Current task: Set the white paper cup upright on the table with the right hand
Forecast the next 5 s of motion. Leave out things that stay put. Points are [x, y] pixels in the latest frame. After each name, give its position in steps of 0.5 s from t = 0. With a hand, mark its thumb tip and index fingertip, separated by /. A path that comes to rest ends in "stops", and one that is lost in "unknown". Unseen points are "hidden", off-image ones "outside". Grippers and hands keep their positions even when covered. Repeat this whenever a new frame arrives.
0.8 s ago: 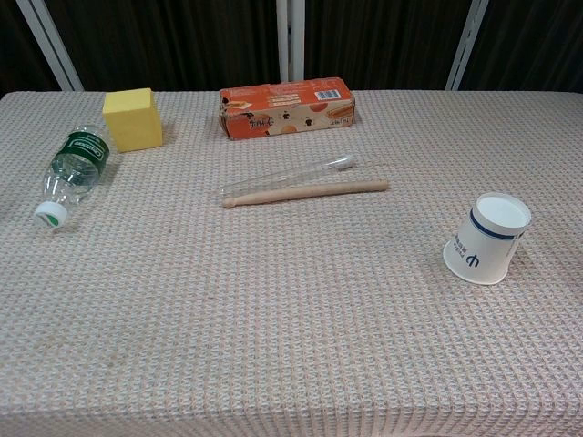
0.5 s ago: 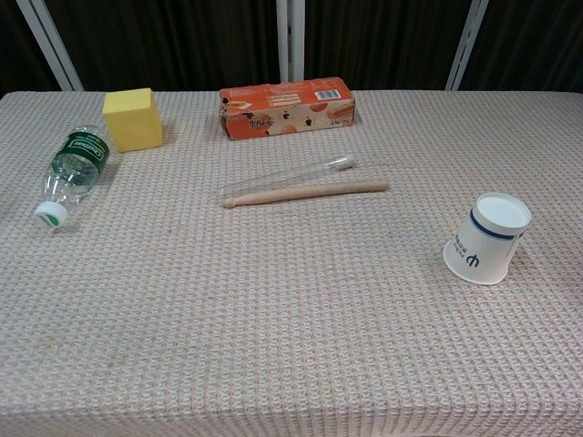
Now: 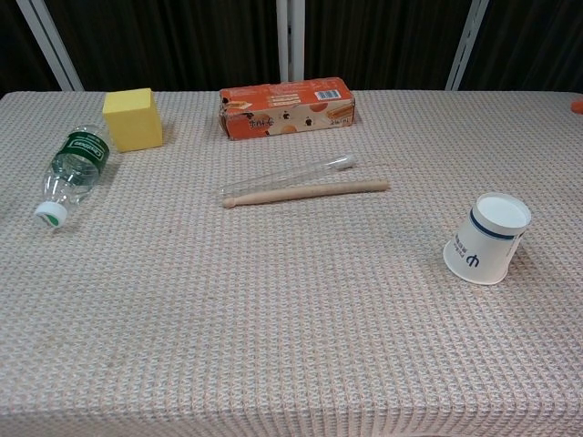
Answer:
white paper cup: [486, 239] [486, 239] [486, 239] [483, 239] [489, 229] [498, 192] [502, 175] [502, 215] [519, 239] stops
right hand: [581, 209]/[571, 107] [544, 244]/[454, 147] [516, 255]/[432, 178] [503, 253]/[443, 202] [507, 242]/[475, 201] [518, 199]/[495, 164] [530, 171]/[512, 126] [543, 190]/[517, 96] [556, 226]/[502, 112] [580, 268]/[472, 176] [572, 276]/[465, 194]

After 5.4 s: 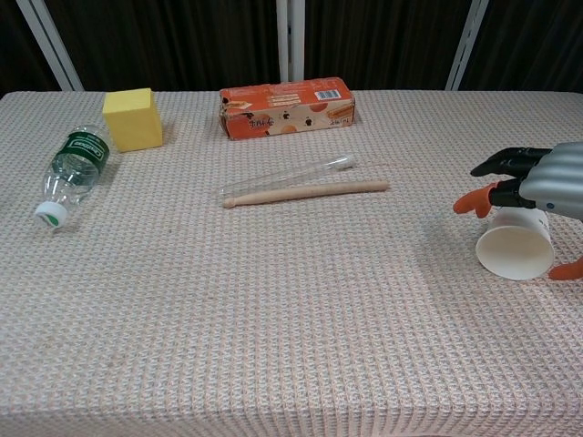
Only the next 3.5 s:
white paper cup: [516, 239] [517, 238] [514, 224] [500, 180] [501, 169] [494, 196] [485, 203] [477, 205]
right hand: [549, 274]/[454, 209] [541, 274]/[473, 229] [531, 256]/[481, 215] [508, 208]/[474, 155] [522, 169]/[499, 130] [515, 191]/[495, 156] [515, 196]/[493, 147] [519, 194]/[494, 127]

